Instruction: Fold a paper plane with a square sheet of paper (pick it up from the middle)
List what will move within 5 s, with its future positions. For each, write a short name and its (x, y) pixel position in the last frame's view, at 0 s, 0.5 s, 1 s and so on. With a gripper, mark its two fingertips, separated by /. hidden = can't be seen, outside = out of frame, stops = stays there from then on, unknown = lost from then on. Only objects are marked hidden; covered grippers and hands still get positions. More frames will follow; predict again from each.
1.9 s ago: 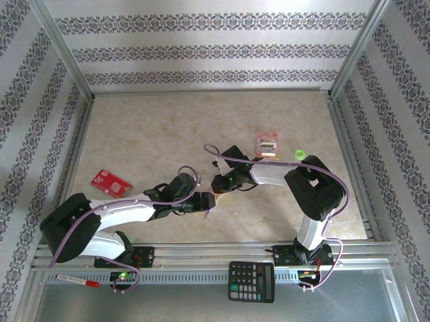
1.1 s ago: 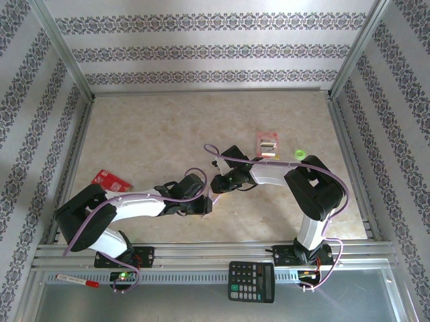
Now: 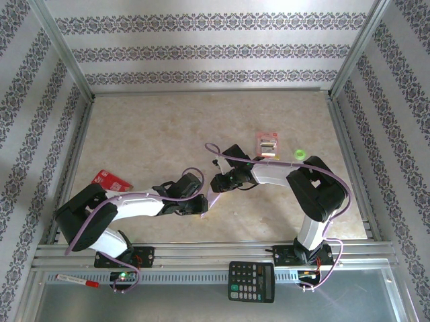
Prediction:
robot's left gripper: (204, 209)/(207, 208) (204, 209)/(207, 208) (204, 209)/(206, 208) (204, 208)/(209, 208) (209, 205)/(211, 205) (213, 207)/(213, 207) (213, 210)/(213, 210) (210, 212)/(210, 212) (205, 218)/(205, 218) (204, 217)/(205, 217) (210, 210)/(210, 210)

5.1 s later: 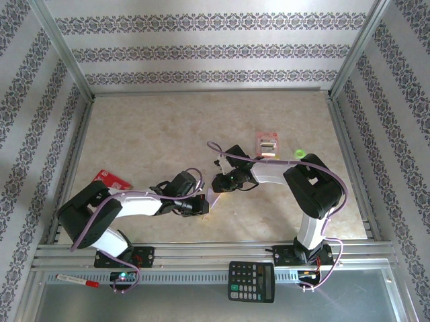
robot's left gripper: (209, 211)/(209, 211) (209, 211)/(209, 211) (209, 211)/(209, 211) (209, 211)/(209, 211) (209, 211)/(209, 211) (209, 211)/(209, 211) (209, 211)/(209, 211) (209, 211)/(209, 211) (209, 210)/(212, 209) (175, 179)/(183, 175) (172, 183)/(181, 179)
robot's right gripper: (214, 190)/(217, 189) (213, 187)/(216, 187) (214, 201)/(216, 201) (210, 203)/(212, 203) (210, 203)/(212, 203) (213, 196)/(215, 197) (219, 188)/(221, 189) (224, 181)/(225, 182) (239, 163)/(241, 164) (212, 186)/(228, 184) (212, 185)/(224, 185)

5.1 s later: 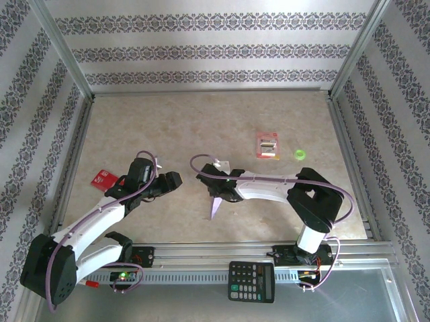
robot's left gripper: (172, 184)/(181, 180) (180, 192)/(189, 187) (192, 198)/(202, 193) (205, 193)/(209, 190) (205, 189)/(205, 189) (201, 185)/(202, 185) (198, 183)/(204, 179) (143, 152)/(165, 147) (118, 160)/(141, 158) (127, 152)/(149, 152) (126, 150)/(149, 150)
robot's right gripper: (215, 186)/(224, 186) (219, 182)/(219, 182) (223, 188)/(223, 188) (222, 187)/(222, 187) (226, 188)/(226, 188) (228, 184)/(228, 184) (227, 176)/(232, 178) (261, 149)/(285, 152) (293, 153)/(316, 159) (282, 147)/(305, 149) (280, 145)/(303, 147)

